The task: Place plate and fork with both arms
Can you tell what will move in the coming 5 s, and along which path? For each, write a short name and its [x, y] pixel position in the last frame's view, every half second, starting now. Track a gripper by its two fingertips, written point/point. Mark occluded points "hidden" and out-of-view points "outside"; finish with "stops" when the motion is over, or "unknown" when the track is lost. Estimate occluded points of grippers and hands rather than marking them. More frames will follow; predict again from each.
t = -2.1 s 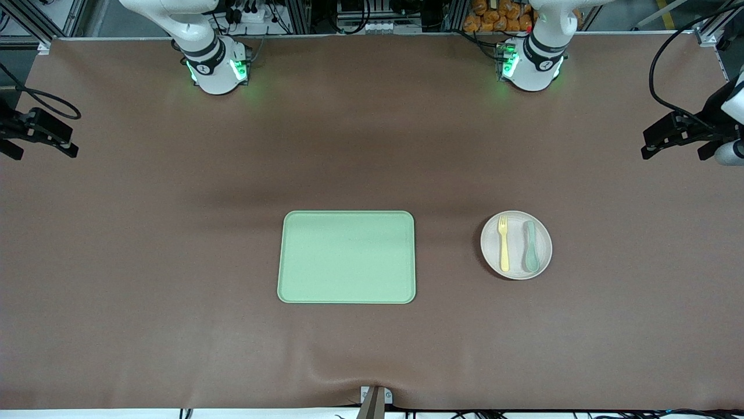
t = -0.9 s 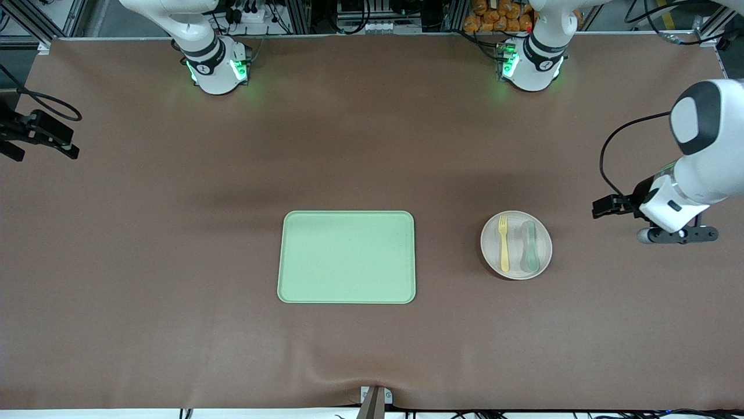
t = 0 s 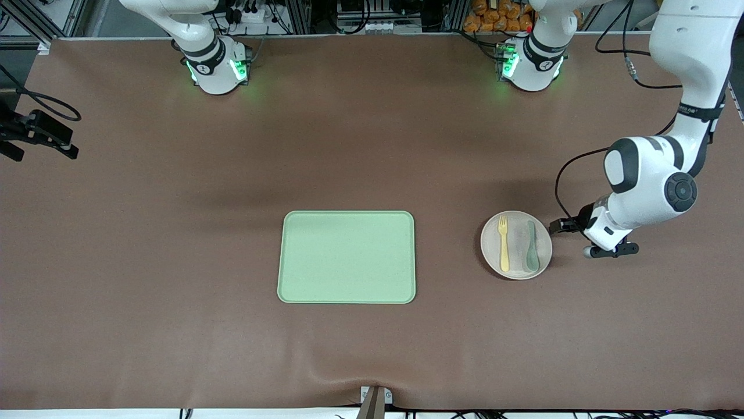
round beige plate: [516, 246] [516, 246] [517, 250] [505, 253] [465, 253] [423, 252] [390, 252] [378, 257] [370, 256] stops
yellow fork: [503, 243] [503, 243] [506, 248] [496, 251] [456, 251] [415, 250] [382, 250] [370, 254] [364, 254] stops
pale green spoon: [531, 246] [531, 246] [533, 249] [523, 252] [483, 252] [442, 251] [407, 251] [395, 255] [388, 255] stops
robot's left gripper: [551, 232]/[571, 230] [547, 239]/[561, 236] [541, 245]/[551, 243] [544, 248]/[545, 248] [523, 261]/[525, 261] [454, 247]/[456, 247] [423, 246]/[424, 246] [404, 249]/[405, 249] [396, 250]/[406, 250] [403, 263]/[433, 261] [511, 260]/[544, 256]
robot's right gripper: [24, 157]/[75, 155] [24, 157]/[74, 155] [23, 157]/[74, 155] [23, 157]/[74, 155] [23, 157]/[74, 155] [23, 157]/[74, 155] [24, 158]/[75, 156] [32, 163]/[81, 160] [50, 176]/[97, 173] [77, 185]/[120, 182] [150, 202]/[193, 197]

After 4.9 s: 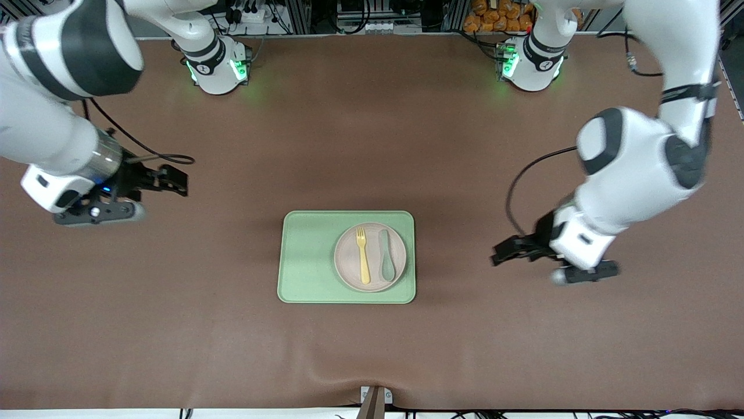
robot's left gripper: [491, 263]/[524, 258] [612, 226]/[651, 221] [663, 186]/[710, 176] [669, 159]/[717, 148] [657, 162]/[703, 151] [648, 162]/[695, 153] [640, 162]/[687, 154] [641, 161]/[689, 154] [636, 157]/[684, 149] [637, 151]/[685, 143] [637, 151]/[686, 143]
robot's right gripper: [139, 196]/[182, 191] [216, 237]/[256, 232] [286, 261]/[323, 257] [322, 265]/[352, 261] [339, 262]/[363, 258] [347, 260]/[368, 256] [348, 260]/[366, 256] [349, 259]/[365, 255] [351, 258]/[365, 255] [353, 257]/[366, 254] [358, 255]/[363, 254]

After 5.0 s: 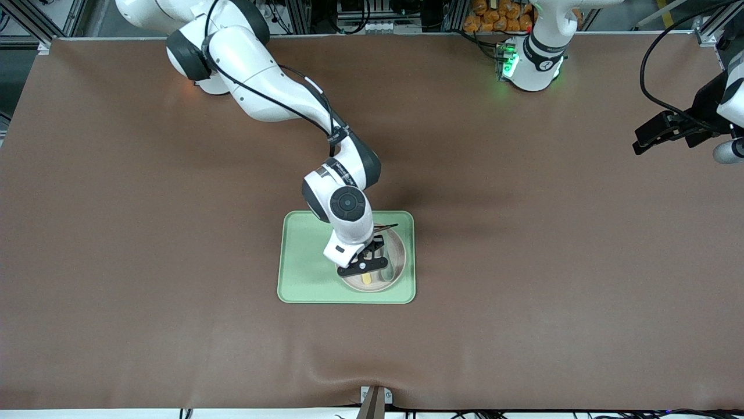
yellow fork: [365, 255] [365, 256] [342, 268] [329, 265] [318, 260] [309, 256] stops
robot's right gripper: [358, 255]/[363, 254] [359, 256]/[364, 255] [339, 266]/[345, 266] [316, 270]/[321, 270] [304, 257]/[309, 257] [303, 255]/[313, 254] [286, 258]/[317, 258] [261, 253]/[295, 256] [234, 243]/[272, 243] [171, 219]/[213, 221] [116, 193]/[164, 194]

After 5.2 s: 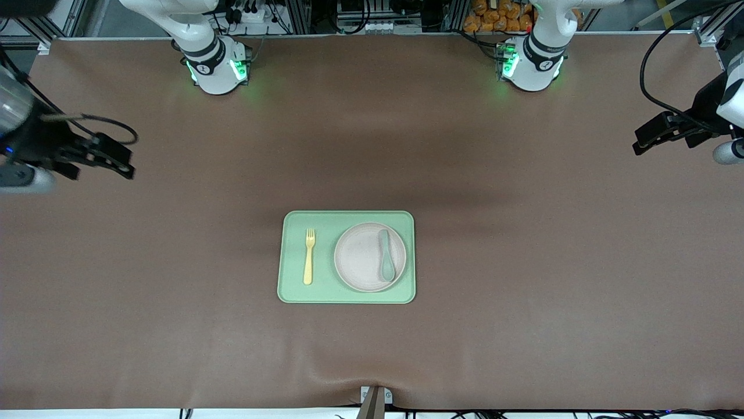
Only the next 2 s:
robot's left gripper: [637, 151]/[685, 144] [637, 151]/[685, 144] [638, 150]/[686, 143] [633, 134]/[683, 128] [632, 131]/[682, 125]
robot's right gripper: [81, 176]/[133, 175] [53, 147]/[106, 145] [30, 156]/[84, 151] [13, 158]/[68, 153] [4, 158]/[59, 153]

